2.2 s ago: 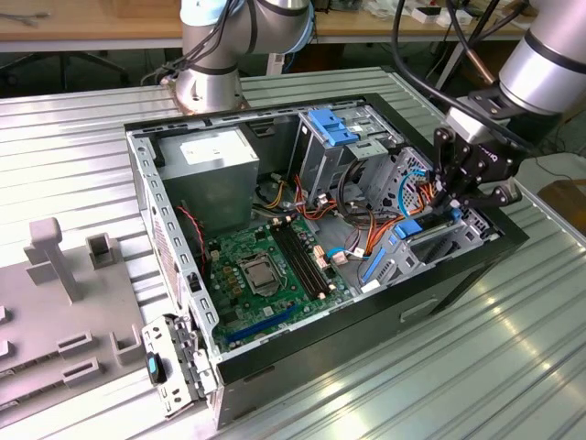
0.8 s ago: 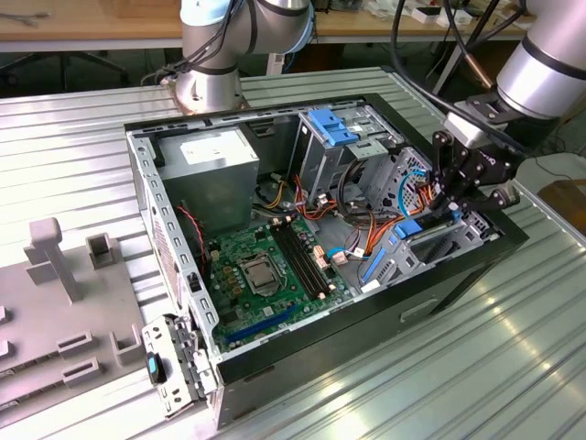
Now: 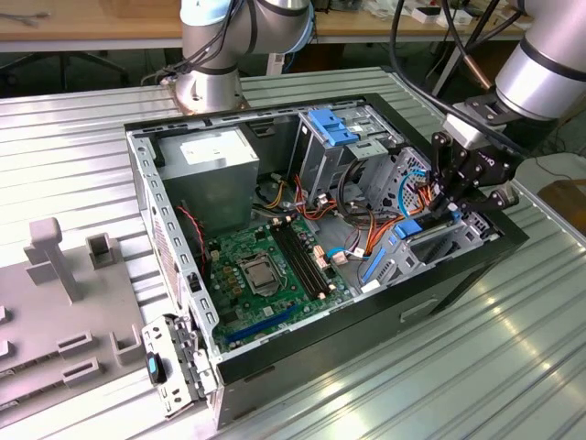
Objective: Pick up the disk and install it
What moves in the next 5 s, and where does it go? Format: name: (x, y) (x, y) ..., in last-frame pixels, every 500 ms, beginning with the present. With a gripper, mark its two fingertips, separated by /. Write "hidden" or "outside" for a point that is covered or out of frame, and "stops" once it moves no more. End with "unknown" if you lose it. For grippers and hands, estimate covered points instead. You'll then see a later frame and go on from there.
gripper: (439, 209)/(442, 213) (437, 207)/(444, 214) (440, 202)/(447, 210) (444, 206)/(444, 206) (444, 205)/(444, 206) (444, 205)/(444, 206) (445, 205)/(445, 205) (451, 200)/(451, 200) (459, 189)/(459, 189) (463, 181)/(464, 182) (460, 180)/(461, 180)

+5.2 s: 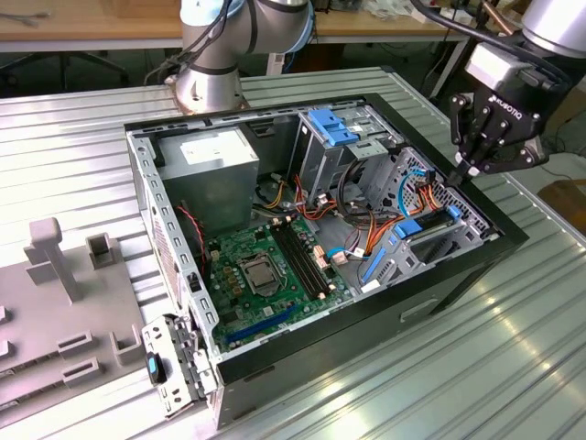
gripper: (461, 181)/(461, 181) (467, 183)/(467, 184) (466, 182)/(471, 185) (455, 171)/(463, 178) (442, 167)/(450, 174) (435, 163)/(448, 172) (428, 161)/(451, 177) (423, 158)/(448, 173) (426, 162)/(452, 175) (421, 161)/(447, 171) (418, 164)/(443, 174)

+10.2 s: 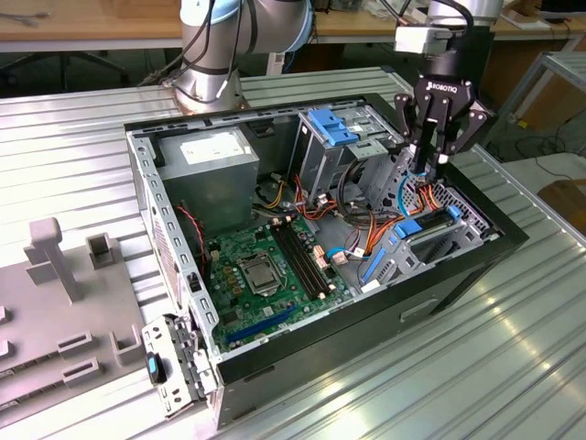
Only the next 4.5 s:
gripper: (422, 172)/(438, 177) (428, 174)/(432, 176) (428, 174)/(432, 176) (428, 174)/(432, 175) (430, 175)/(434, 176) (431, 175)/(435, 176) (434, 177)/(438, 178) (437, 186)/(441, 188) (431, 187)/(435, 190) (432, 196)/(436, 198)

